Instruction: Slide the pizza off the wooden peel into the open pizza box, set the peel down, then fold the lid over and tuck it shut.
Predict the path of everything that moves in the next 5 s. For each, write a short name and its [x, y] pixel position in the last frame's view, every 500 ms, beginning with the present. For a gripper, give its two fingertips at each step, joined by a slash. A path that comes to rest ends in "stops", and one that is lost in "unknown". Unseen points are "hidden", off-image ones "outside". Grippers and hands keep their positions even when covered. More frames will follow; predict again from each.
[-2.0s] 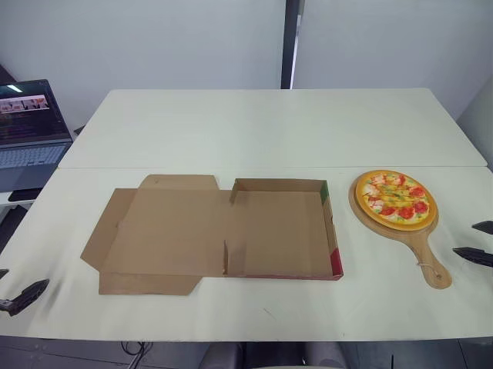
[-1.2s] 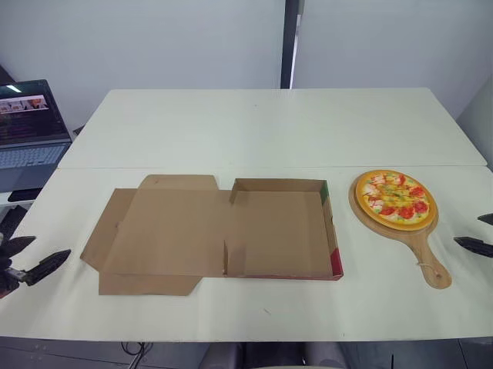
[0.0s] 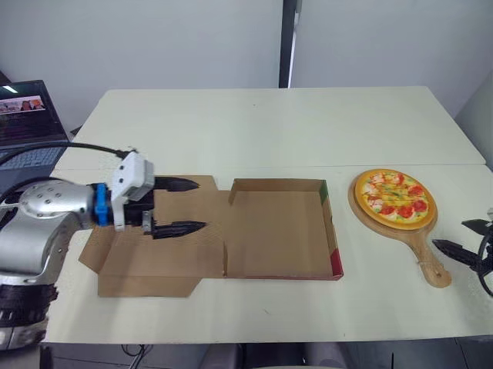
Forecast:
round toy pizza: [396, 200] [396, 200] [396, 190] [396, 179] [396, 169] [348, 158] [309, 187] [294, 206] [280, 226] [271, 238] [271, 238]
wooden pizza peel: [400, 218] [400, 218] [400, 207] [400, 197] [401, 187] [359, 171] [322, 192] [343, 171] [363, 150] [387, 153] [414, 191]
left gripper: [200, 185]/[206, 224] [257, 209]/[250, 257] [252, 203]/[248, 250] [248, 198]/[246, 243] [243, 192]/[245, 237] [216, 198]/[223, 240] [205, 216]/[210, 259] [208, 215]/[212, 258] [210, 214]/[214, 258] [227, 205]/[232, 250] [266, 185]/[275, 231]
right gripper: [461, 223]/[431, 241] [431, 241]/[410, 250] [432, 232]/[414, 240] [432, 222]/[418, 229] [433, 213]/[422, 219] [409, 186]/[398, 201] [373, 194]/[368, 211] [394, 177]/[388, 193] [416, 160]/[408, 176] [433, 169]/[424, 183] [444, 218]/[434, 225]

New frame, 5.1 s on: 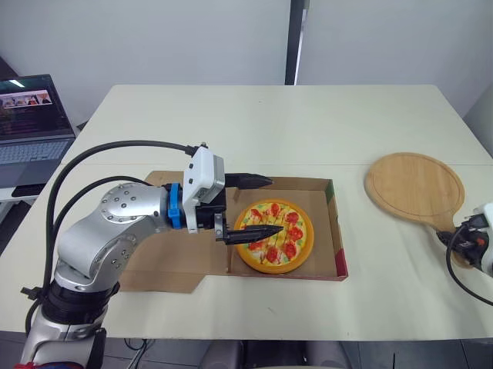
round toy pizza: [271, 238] [271, 238] [271, 238] [271, 238] [271, 238] [271, 238] [271, 238] [271, 238] [271, 231] [268, 226] [264, 222]
wooden pizza peel: [419, 198] [414, 200] [410, 203] stops
cardboard pizza box: [213, 233] [213, 233] [213, 233] [213, 233] [213, 233] [213, 233] [212, 232] [211, 228] [204, 208] [211, 195] [222, 185]
left gripper: [273, 181]/[283, 228] [238, 182]/[255, 218] [202, 183]/[227, 209] [141, 234]/[157, 250] [105, 276]/[106, 302] [116, 263]/[123, 289] [123, 257]/[130, 282] [128, 264]/[130, 271] [126, 232]/[127, 236] [138, 208]/[139, 212] [155, 189]/[155, 192]
right gripper: [446, 228]/[436, 233] [411, 193]/[397, 211] [377, 158]/[358, 190] [312, 158]/[310, 198] [287, 169]/[289, 211] [284, 168]/[288, 210] [281, 171]/[287, 213] [282, 171]/[287, 214] [293, 164]/[291, 204] [306, 169]/[303, 197] [319, 177]/[316, 191]

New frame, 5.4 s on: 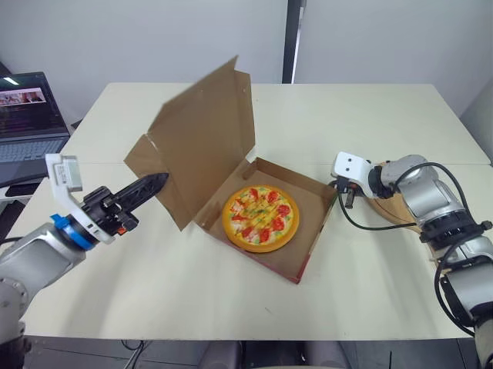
round toy pizza: [260, 218] [238, 208] [227, 200] [225, 199] [228, 197] [235, 195] [242, 193] [255, 194] [257, 195] stops
cardboard pizza box: [231, 177] [235, 174] [229, 168] [228, 169] [231, 166] [238, 161] [245, 155] [261, 159] [263, 177] [261, 194] [261, 200]
left gripper: [168, 174]/[167, 177] [179, 141]/[178, 145] [174, 130]/[173, 133] [173, 130]/[172, 133] [177, 129]/[176, 132] [184, 127]/[184, 130] [192, 125]/[191, 128] [213, 123]/[212, 126] [215, 139]/[215, 142] [211, 158]/[211, 161] [209, 171]/[209, 174]
right gripper: [330, 183]/[327, 186] [313, 207]/[313, 210] [293, 212]/[293, 215] [304, 150]/[289, 161] [307, 124]/[291, 136] [304, 122]/[296, 130] [302, 121]/[301, 123] [317, 129]/[316, 132] [318, 147]/[317, 150] [313, 166]/[312, 169] [304, 184]/[303, 187]

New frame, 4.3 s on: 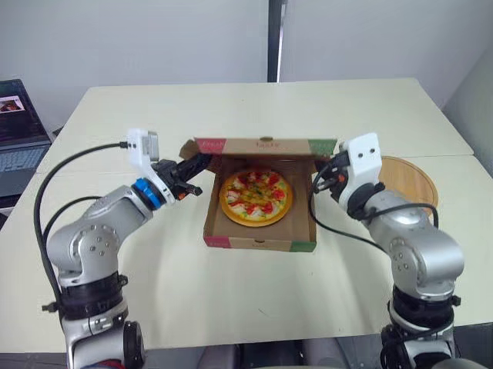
cardboard pizza box: [261, 191] [261, 198] [263, 203] [264, 204] [268, 206] stops
left gripper: [212, 153]/[212, 156] [210, 166]/[210, 169] [210, 176]/[210, 180] [211, 178]/[212, 181] [214, 182]/[214, 185] [218, 181]/[219, 184] [223, 178]/[223, 181] [243, 184]/[243, 186] [249, 187]/[248, 190] [254, 191]/[253, 193] [259, 194]/[258, 197]
right gripper: [316, 159]/[315, 162] [308, 177]/[307, 180] [313, 196]/[304, 203] [353, 166]/[349, 171] [325, 164]/[324, 167] [312, 170]/[311, 173] [307, 176]/[307, 179] [345, 193]/[344, 196] [338, 194]/[336, 208] [332, 196]/[328, 220] [325, 197]/[320, 231]

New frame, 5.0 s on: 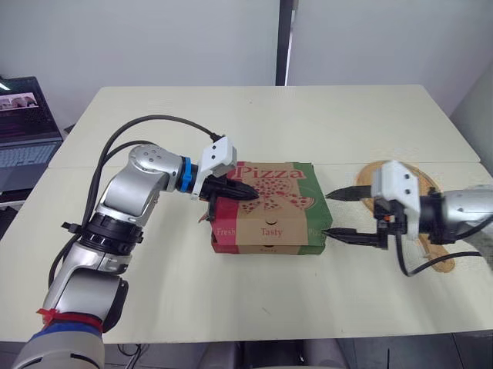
left gripper: [259, 194]/[258, 197] [260, 203]/[259, 205] [260, 211]/[260, 213] [259, 211]/[259, 213] [258, 211]/[257, 214] [257, 212]/[256, 214] [250, 212]/[249, 214] [234, 211]/[233, 213] [218, 210]/[218, 212] [213, 210]/[212, 212] [218, 208]/[217, 211]
right gripper: [325, 197]/[320, 231] [316, 199]/[311, 232] [308, 201]/[303, 233] [326, 205]/[322, 226] [331, 213]/[328, 223] [326, 220]/[326, 223] [324, 218]/[324, 221] [302, 217]/[302, 220] [280, 216]/[280, 219] [267, 216]/[267, 219] [266, 218]/[266, 221]

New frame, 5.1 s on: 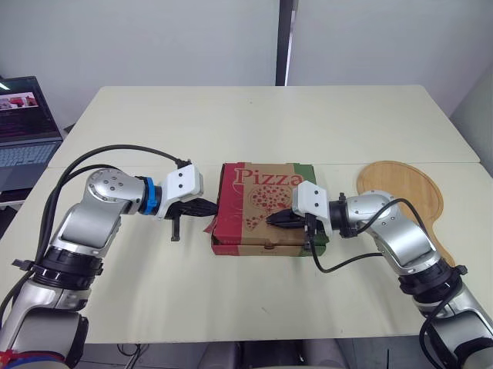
cardboard pizza box: [269, 210] [269, 211] [273, 211] [277, 211] [279, 212] [280, 212] [281, 212] [281, 212] [281, 212] [281, 212] [275, 214]
left gripper: [219, 208]/[218, 211] [217, 214]/[216, 216] [219, 216]/[218, 218] [220, 219]/[219, 221] [223, 221]/[223, 224] [227, 224]/[226, 227] [228, 226]/[227, 229] [240, 219]/[239, 222] [247, 221]/[246, 223] [221, 213]/[221, 216] [219, 222]/[219, 225]
right gripper: [266, 218]/[266, 221] [266, 219]/[266, 222] [266, 219]/[266, 222] [267, 218]/[267, 221] [267, 219]/[267, 222] [267, 219]/[267, 222] [267, 220]/[267, 223] [268, 224]/[268, 227] [273, 220]/[273, 223] [330, 218]/[330, 221] [332, 234]/[332, 237]

